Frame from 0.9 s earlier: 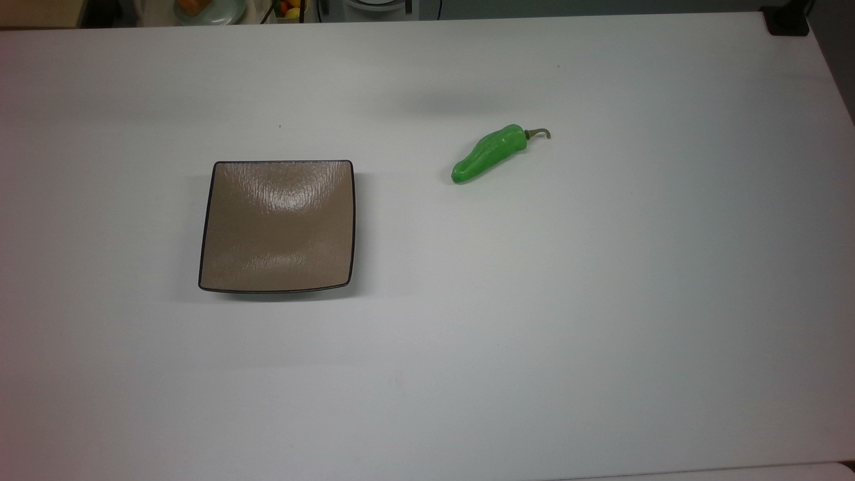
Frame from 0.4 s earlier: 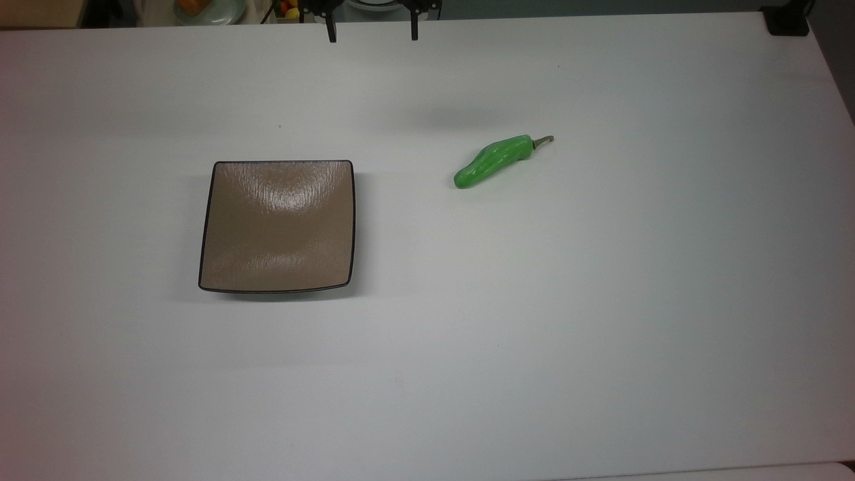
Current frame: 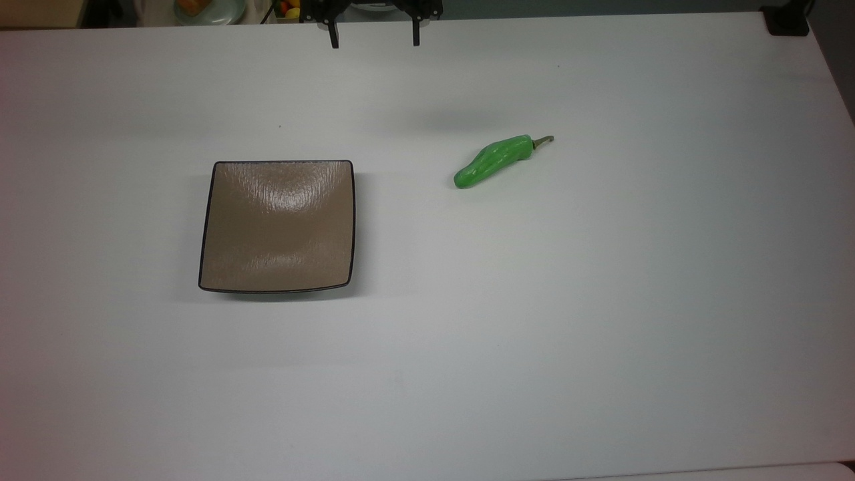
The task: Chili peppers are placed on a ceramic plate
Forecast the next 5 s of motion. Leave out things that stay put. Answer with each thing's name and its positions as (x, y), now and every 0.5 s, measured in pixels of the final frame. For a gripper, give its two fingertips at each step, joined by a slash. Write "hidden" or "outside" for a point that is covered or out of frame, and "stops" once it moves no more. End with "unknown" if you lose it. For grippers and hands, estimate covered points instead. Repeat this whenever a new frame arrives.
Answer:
green chili pepper: (497, 158) (497, 158) (497, 158) (497, 158) (497, 158) (497, 158) (495, 157) (491, 157) (487, 158) (478, 163) (437, 149)
gripper: (338, 44)/(410, 41) (393, 38)/(461, 51) (465, 58)/(523, 85) (488, 113)/(538, 142) (490, 135)/(536, 164) (482, 142)/(525, 170) (482, 147)/(516, 169) (486, 152)/(509, 167) (486, 155)/(504, 167) (478, 161)/(496, 173) (436, 143)/(458, 155)

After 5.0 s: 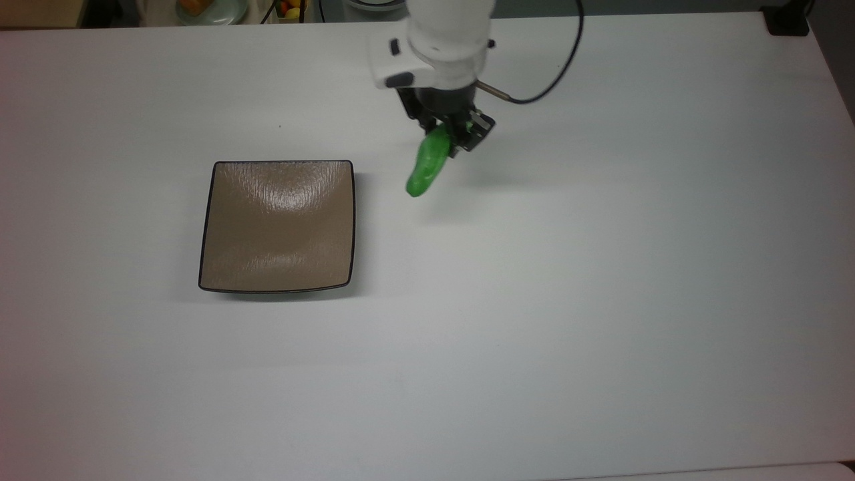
green chili pepper: (434, 148) (390, 146) (323, 144) (277, 167) (266, 209) (265, 235) (268, 241) stops
gripper: (434, 143)/(455, 154) (386, 140)/(410, 148) (315, 143)/(342, 147) (270, 163)/(296, 166) (260, 206)/(285, 211) (262, 227)/(285, 234) (265, 240)/(288, 246) (250, 230)/(302, 247) (262, 150)/(323, 165) (307, 12)/(379, 21) (356, 26)/(429, 19)

